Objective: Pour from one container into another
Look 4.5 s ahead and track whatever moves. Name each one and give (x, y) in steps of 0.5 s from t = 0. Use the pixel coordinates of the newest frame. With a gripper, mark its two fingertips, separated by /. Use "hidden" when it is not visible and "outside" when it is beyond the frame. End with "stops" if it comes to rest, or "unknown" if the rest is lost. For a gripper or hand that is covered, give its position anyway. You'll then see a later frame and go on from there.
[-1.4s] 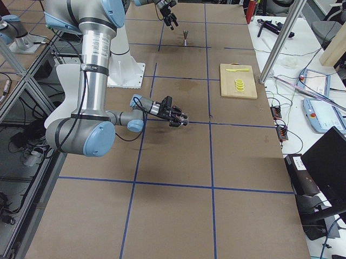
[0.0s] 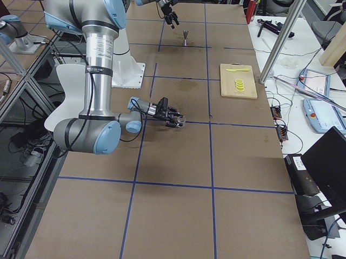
robot's left gripper: (178, 27)/(174, 30) (178, 27)/(174, 30) (177, 27)/(173, 30) (178, 25)/(173, 27) (179, 22)/(174, 24) (181, 21)/(176, 23) (192, 14)/(186, 17) (203, 6)/(197, 11) outside outside
robot's right gripper: (183, 117)/(183, 125) (182, 113)/(182, 124) (179, 114)/(179, 125) (172, 112)/(172, 123) (173, 112)/(174, 122) (176, 119)/(180, 130) (184, 126)/(189, 138) (192, 144)/(198, 160) (188, 168)/(192, 187) (188, 175)/(189, 195)

